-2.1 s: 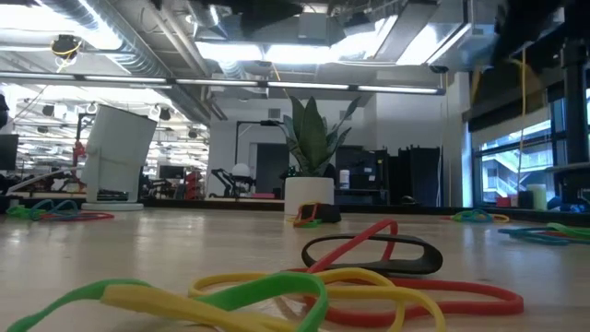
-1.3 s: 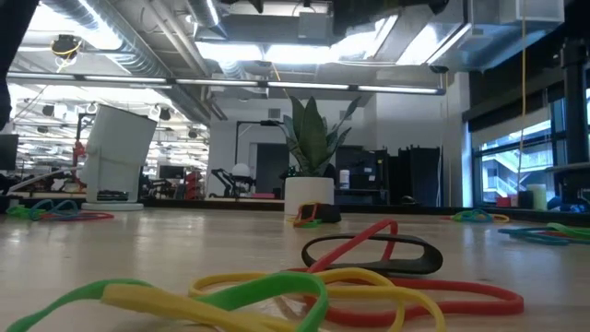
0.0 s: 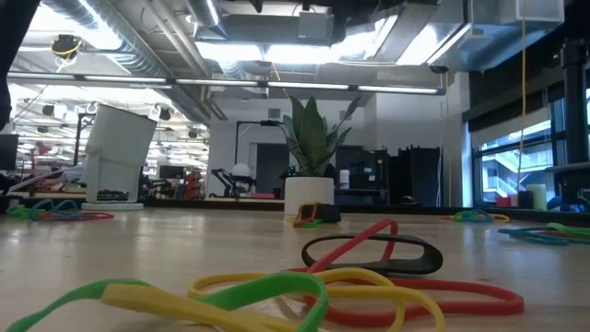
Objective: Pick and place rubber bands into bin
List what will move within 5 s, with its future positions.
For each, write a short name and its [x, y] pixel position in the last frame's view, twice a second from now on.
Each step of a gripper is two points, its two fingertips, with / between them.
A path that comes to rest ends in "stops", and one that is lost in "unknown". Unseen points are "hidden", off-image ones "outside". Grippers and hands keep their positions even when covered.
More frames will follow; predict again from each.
robot's left gripper: outside [375, 9]/[375, 9] outside outside outside outside outside outside [195, 51]/[195, 51] [270, 77]/[270, 77] [285, 76]/[285, 76]
robot's right gripper: outside outside/[401, 9] [418, 23]/[420, 34] [425, 21]/[426, 35] [427, 50]/[428, 64] [428, 48]/[429, 62] [418, 37]/[420, 53] [424, 49]/[427, 61] [484, 118]/[484, 119] [460, 154]/[461, 155] [477, 186]/[478, 186]

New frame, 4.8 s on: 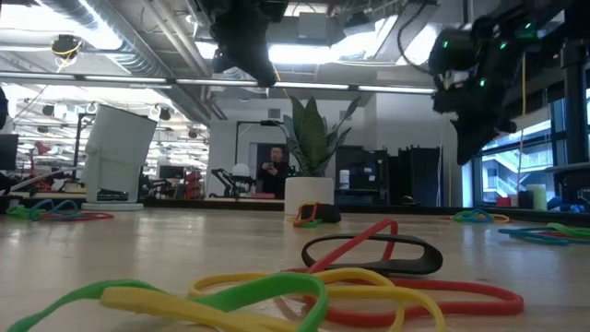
blue rubber band: [477, 215] [477, 215] [477, 215] [476, 215] [475, 216] [473, 212] [468, 193] [431, 136] [371, 55] [332, 15] [320, 8]
robot's left gripper: [273, 84]/[273, 84] [308, 57]/[308, 56] [310, 57]/[311, 57] [311, 56]/[311, 56] [310, 56]/[310, 56] [310, 57]/[311, 57] [310, 59]/[310, 58] [316, 56]/[319, 54] [344, 14]/outside outside outside
robot's right gripper: [458, 168]/[459, 168] [475, 196]/[477, 196] [482, 212]/[490, 211] [473, 223]/[474, 222] [473, 231]/[472, 229] [469, 230]/[467, 229] [475, 212]/[475, 212] [440, 123]/[440, 123] [369, 12]/[369, 12] outside outside

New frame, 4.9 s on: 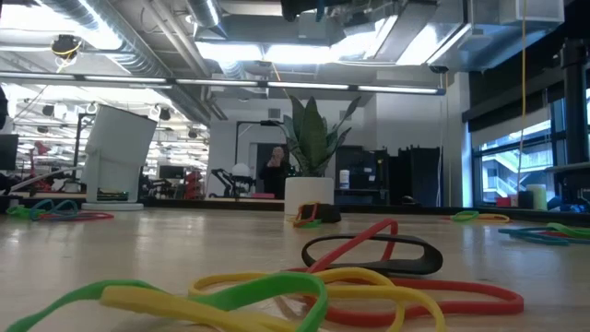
robot's left gripper: outside [348, 5]/outside outside [339, 20]/[339, 19] [228, 40]/[228, 40] outside outside outside [167, 73]/[171, 71] [185, 127]/[185, 127] [124, 176]/[125, 177]
robot's right gripper: outside outside outside [391, 11]/[395, 22] [500, 49]/[498, 56] [527, 115]/[522, 125] [517, 99]/[511, 111] [516, 97]/[510, 110] [499, 102]/[496, 114] [469, 104]/[473, 116] [452, 111]/[458, 121]

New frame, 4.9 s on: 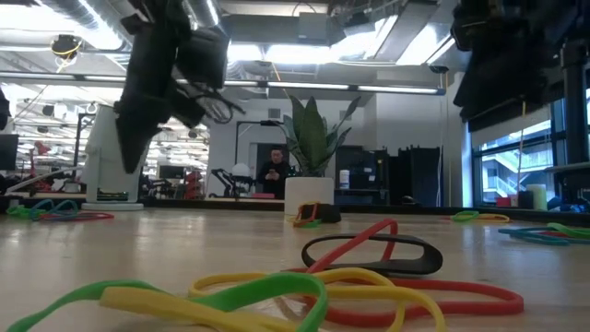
red rubber band: [77, 216] [77, 216] [83, 204] [93, 184] [123, 149] [159, 201] [157, 222] [156, 222] [156, 222] [156, 222] [120, 162]
blue rubber band: [57, 210] [57, 210] [66, 207] [80, 200] [101, 204] [113, 214] stops
robot's left gripper: [129, 173]/[129, 173] [107, 193]/[108, 195] [106, 216]/[107, 217] [102, 203]/[102, 203] [142, 103]/[142, 103] [149, 18]/[149, 18] outside [162, 44]/[170, 37] [193, 160]/[201, 165] [168, 231]/[183, 238] [154, 235]/[154, 236]
robot's right gripper: [455, 110]/[461, 120] [447, 111]/[454, 121] [443, 106]/[450, 117] [445, 106]/[451, 117] [447, 109]/[453, 119] [454, 111]/[457, 120] [455, 111]/[456, 120] [456, 111]/[458, 120] [459, 111]/[462, 121] stops

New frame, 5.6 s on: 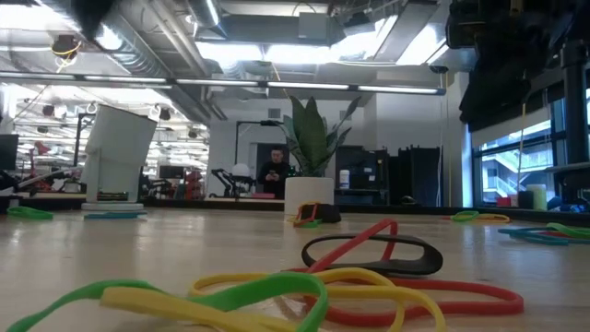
wide black rubber band: [320, 213] [320, 213] [320, 213] [320, 213] [320, 213] [320, 213] [320, 213] [320, 213] [320, 213] [329, 211] [317, 162]
red rubber band: [305, 215] [305, 215] [305, 215] [305, 215] [305, 215] [305, 215] [305, 215] [305, 215] [305, 215] [310, 213] [304, 166]
yellow rubber band: [303, 213] [303, 213] [303, 213] [303, 213] [303, 213] [303, 213] [303, 213] [303, 213] [303, 213] [308, 212] [309, 172]
robot's left gripper: [83, 38]/[83, 38] outside outside outside outside [223, 18]/[223, 18] [256, 108]/[256, 108] [233, 113]/[233, 113] [220, 111]/[220, 111] [215, 115]/[215, 114] [214, 115]/[214, 115]
robot's right gripper: [462, 116]/[463, 125] [461, 116]/[462, 125] [441, 95]/[446, 109] [441, 97]/[448, 110] [442, 97]/[447, 110] [410, 78]/[412, 88] [362, 61]/[364, 70] [344, 145]/[345, 147] [333, 206]/[331, 204] [336, 223]/[335, 221] [318, 171]/[318, 171]

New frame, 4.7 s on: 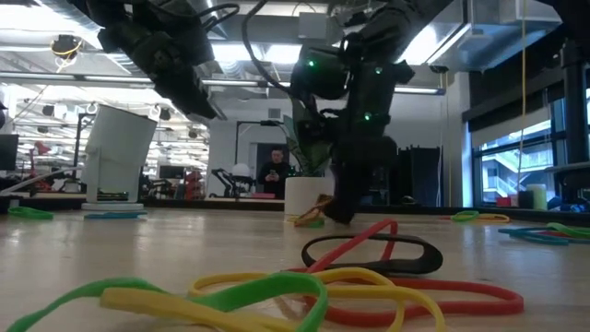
wide black rubber band: [336, 210] [317, 146] [326, 134] [335, 144] [330, 142] [326, 137] [335, 133] [326, 116] hidden hidden hidden
red rubber band: [313, 212] [305, 153] [314, 160] [329, 201] [343, 219] stops
yellow rubber band: [311, 211] [312, 160] [322, 160] [344, 175] [344, 176] [336, 190] [350, 221] stops
robot's left gripper: [214, 115]/[214, 115] [216, 114]/[216, 114] [215, 110]/[215, 110] [216, 109]/[216, 109] [220, 106]/[220, 106] [224, 103]/[224, 103] [231, 96]/[231, 96] [265, 50]/[263, 38] outside [292, 2]/outside outside
robot's right gripper: [338, 223]/[338, 223] [308, 143]/[308, 143] [329, 131]/[329, 131] [333, 135]/[333, 136] [310, 136]/[310, 136] [344, 141]/[344, 141] [335, 160]/[335, 160] [313, 68]/[313, 68] [282, 1]/[282, 1] outside outside

